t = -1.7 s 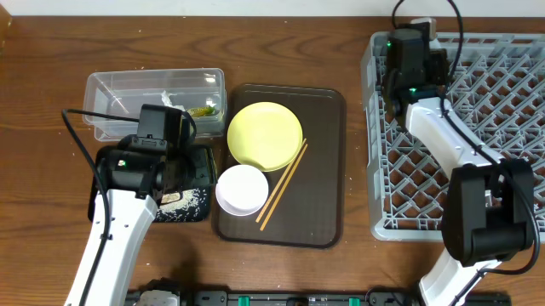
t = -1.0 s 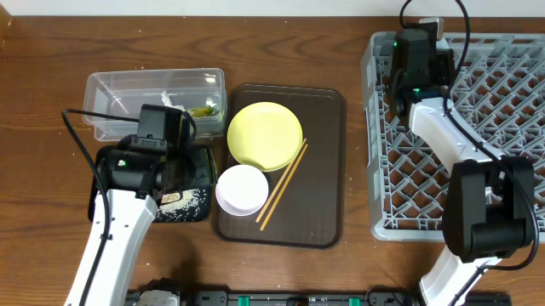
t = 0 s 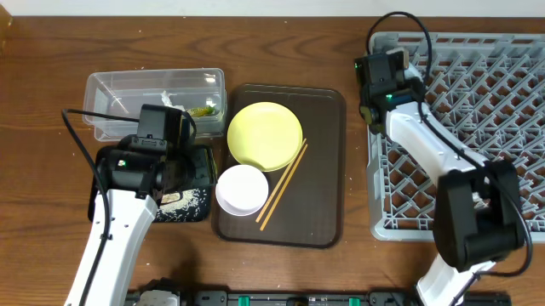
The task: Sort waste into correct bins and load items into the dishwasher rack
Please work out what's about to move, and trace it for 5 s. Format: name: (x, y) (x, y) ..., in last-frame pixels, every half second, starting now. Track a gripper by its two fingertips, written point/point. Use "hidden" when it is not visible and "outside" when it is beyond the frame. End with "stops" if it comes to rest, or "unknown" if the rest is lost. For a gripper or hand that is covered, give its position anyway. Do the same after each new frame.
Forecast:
light blue bowl: (404, 82) hidden (393, 90) stops
pale pink bowl: (242, 190) (242, 190) (242, 190) (243, 190) (249, 182) (274, 139) (428, 47) (504, 44) (483, 53) (459, 64) (438, 74)
robot's left gripper: (188, 175)/(214, 168) (175, 185)/(206, 177) (132, 195)/(163, 176) stops
robot's right gripper: (410, 93)/(425, 90) (377, 93)/(402, 90) (295, 153)/(314, 144) (261, 184)/(275, 178) (266, 183)/(266, 183) (303, 130)/(303, 130) (477, 48)/(477, 48) (521, 43)/(521, 43) (497, 56)/(497, 56) (469, 61)/(472, 61) (437, 91)/(455, 88)

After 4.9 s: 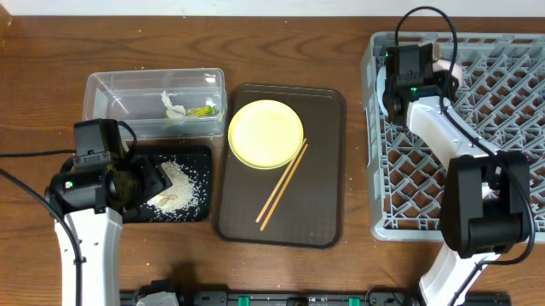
yellow plate: (266, 134) (266, 134) (266, 134) (266, 134) (267, 134) (265, 135) (325, 81) (425, 95) (456, 114) (448, 116) (448, 118)
robot's right gripper: (444, 87)/(457, 84) (395, 76)/(420, 73) (301, 113)/(319, 107) (299, 127)/(313, 126) (297, 130)/(302, 130) (302, 128)/(302, 128) (369, 74)/(369, 74) (508, 73)/(508, 73) (510, 93)/(510, 93) (485, 93)/(503, 92) (435, 84)/(463, 82)

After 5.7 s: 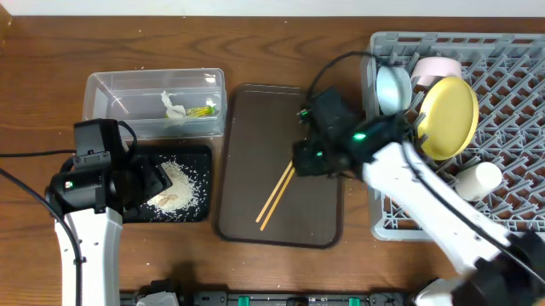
wooden chopstick: (284, 187) (284, 187) (291, 191) (305, 184) (318, 178) (389, 157) (395, 158) (392, 165) stops
wooden chopstick: (281, 180) (281, 180) (281, 180) (281, 180) (281, 180) (281, 180) (281, 180) (281, 180) (281, 180) (283, 181) (300, 180)
robot's right gripper: (293, 165)/(313, 163) (284, 180)/(303, 182) (288, 181)/(305, 183) (301, 184)/(304, 184) (322, 163)/(322, 163) (399, 137)/(399, 137) (393, 146)/(395, 146) (390, 133)/(403, 133) (304, 142)/(322, 137) (275, 179)/(292, 178) (297, 182)/(297, 182)

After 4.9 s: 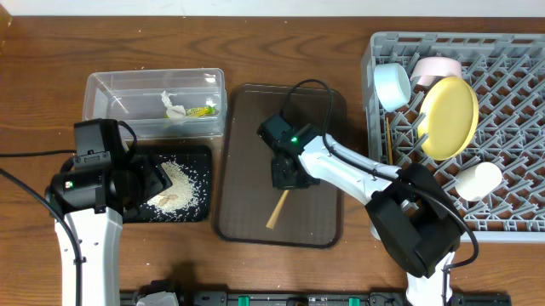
wooden chopstick: (290, 184) (340, 164) (384, 149) (396, 155) (388, 165) stops
robot's left gripper: (129, 197)/(160, 177) (129, 197)/(160, 177) (129, 197)/(160, 177) (135, 192)/(167, 174) (152, 182)/(185, 168) (172, 194)/(208, 188) (156, 201)/(200, 197) (149, 208)/(195, 205) stops
robot's right gripper: (290, 182)/(295, 182) (322, 161)/(322, 161) (400, 143)/(400, 143) (395, 149)/(396, 149) (388, 146)/(403, 146) (400, 136)/(438, 142) (403, 158)/(451, 162) (402, 204)/(450, 208) (404, 212)/(452, 217) (407, 186)/(457, 185) (397, 173)/(445, 170)

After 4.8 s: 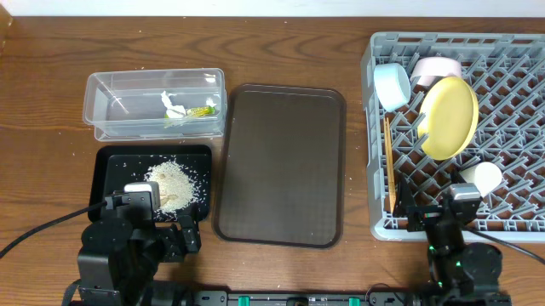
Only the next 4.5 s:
robot's left gripper: (150, 209)/(196, 206) (150, 209)/(196, 206) (150, 209)/(196, 206) (150, 209)/(196, 206) (150, 209)/(196, 206) (142, 203)/(189, 202) (150, 174)/(194, 174) stops

